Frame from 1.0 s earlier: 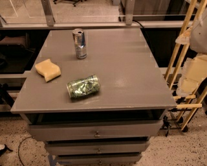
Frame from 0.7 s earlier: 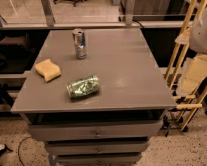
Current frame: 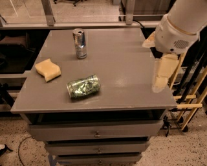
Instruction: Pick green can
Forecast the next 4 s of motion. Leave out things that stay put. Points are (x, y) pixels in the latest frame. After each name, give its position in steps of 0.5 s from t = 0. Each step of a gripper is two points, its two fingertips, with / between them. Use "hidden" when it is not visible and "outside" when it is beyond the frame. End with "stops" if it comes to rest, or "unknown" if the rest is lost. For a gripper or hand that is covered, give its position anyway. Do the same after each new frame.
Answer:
robot gripper: (156, 91)/(143, 45) (144, 91)/(128, 48) (132, 91)/(113, 51) (121, 92)/(100, 54) (113, 93)/(89, 57) (107, 95)/(84, 59) (102, 96)/(83, 65) (98, 97)/(84, 72) (94, 98)/(84, 79)

